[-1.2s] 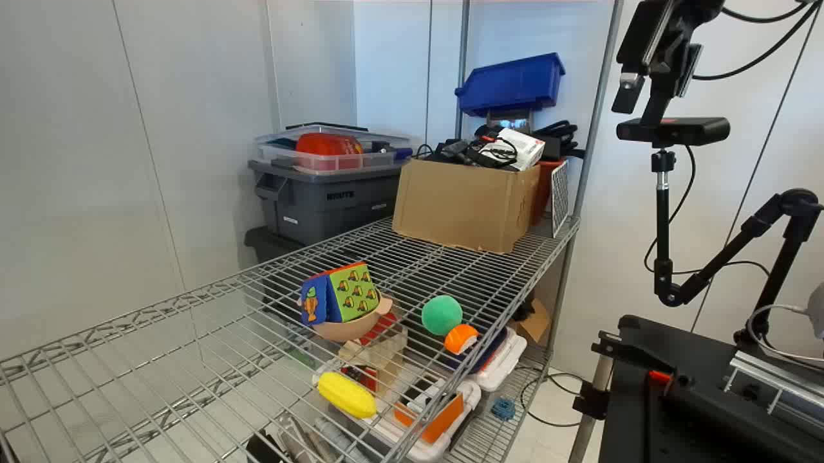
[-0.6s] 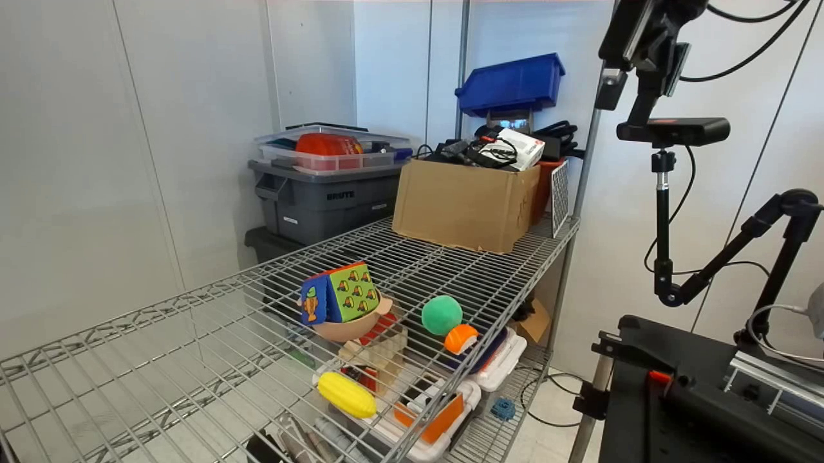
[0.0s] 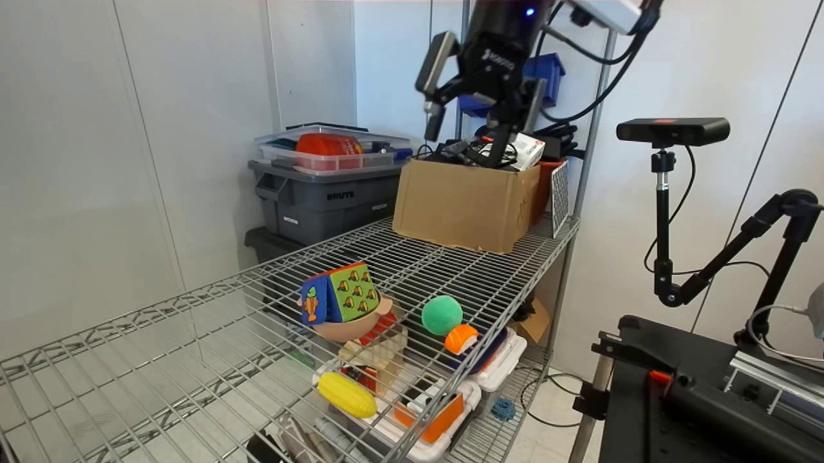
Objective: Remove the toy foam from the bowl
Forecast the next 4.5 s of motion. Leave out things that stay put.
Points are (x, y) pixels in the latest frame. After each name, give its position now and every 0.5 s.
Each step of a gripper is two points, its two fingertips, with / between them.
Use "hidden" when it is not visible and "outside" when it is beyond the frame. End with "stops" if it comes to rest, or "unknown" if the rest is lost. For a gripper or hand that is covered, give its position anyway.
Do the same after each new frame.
colorful foam toy cube: (340, 297) (340, 297) (340, 297) (350, 304) (353, 302) (337, 288) (305, 275) (267, 300) (275, 370) (261, 374)
gripper: (491, 161)/(431, 143) (389, 226)/(328, 211) (349, 271)/(299, 258) (364, 296)/(313, 297) (360, 284)/(334, 287) (341, 277)/(337, 278) (305, 238)/(302, 239) (255, 273)/(250, 273) (285, 347)/(275, 350) (280, 303)/(228, 315)

